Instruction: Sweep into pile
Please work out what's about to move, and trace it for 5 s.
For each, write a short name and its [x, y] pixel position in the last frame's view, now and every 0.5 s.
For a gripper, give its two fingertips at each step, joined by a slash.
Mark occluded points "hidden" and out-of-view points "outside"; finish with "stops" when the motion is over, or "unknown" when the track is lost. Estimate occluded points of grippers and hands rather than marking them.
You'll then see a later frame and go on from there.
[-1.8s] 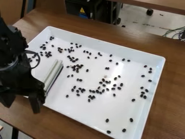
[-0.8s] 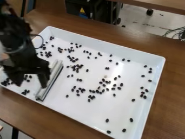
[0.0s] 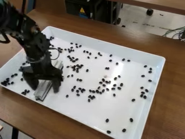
silver aluminum bar: [49, 80] [50, 79] [44, 67] [33, 57] [29, 58] [30, 60] [40, 67] [84, 82] [105, 82] [89, 62] [55, 50]
black beans: [77, 74] [77, 74] [77, 74] [77, 74] [77, 74] [77, 74] [78, 75] [88, 79] [98, 83] [104, 86] [104, 86]
black robot gripper: [34, 90]/[56, 93] [39, 89]/[52, 91] [33, 74]/[44, 77] [20, 63]/[31, 68] [16, 63]/[26, 69] [17, 65]/[26, 71] [27, 72]/[36, 79] [72, 88]/[82, 95] [93, 90]/[104, 97] [77, 71]/[88, 77] [44, 56]/[55, 62]

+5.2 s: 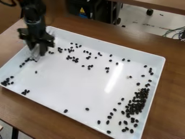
silver aluminum bar: [42, 45] [43, 45] [43, 45] [70, 58] [96, 71] [113, 83] [88, 64] [58, 50] [51, 48] [65, 54] [94, 65]
black beans: [104, 86] [104, 86] [104, 86] [107, 87] [110, 88] [113, 90] [114, 90] [114, 90] [114, 90] [115, 90] [116, 91]
black robot gripper: [32, 51]/[42, 56] [32, 50]/[42, 55] [32, 51]/[42, 56] [58, 64]/[67, 69] [84, 76]/[93, 83] [101, 89]/[110, 96] [76, 70]/[86, 77] [47, 56]/[58, 61] [40, 54]/[51, 59] [55, 59]/[65, 64] [83, 70]/[92, 76]

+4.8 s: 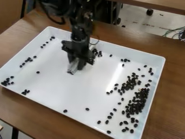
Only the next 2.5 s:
silver aluminum bar: [81, 59] [113, 74] [111, 72] [93, 70] [80, 78] [80, 78]
black beans: [115, 91] [117, 92] [119, 92] stops
black robot gripper: [71, 64]/[80, 70] [101, 79]/[110, 85] [98, 77]/[108, 84] [80, 76]/[91, 83] [69, 84]/[80, 88] [60, 77]/[81, 81]

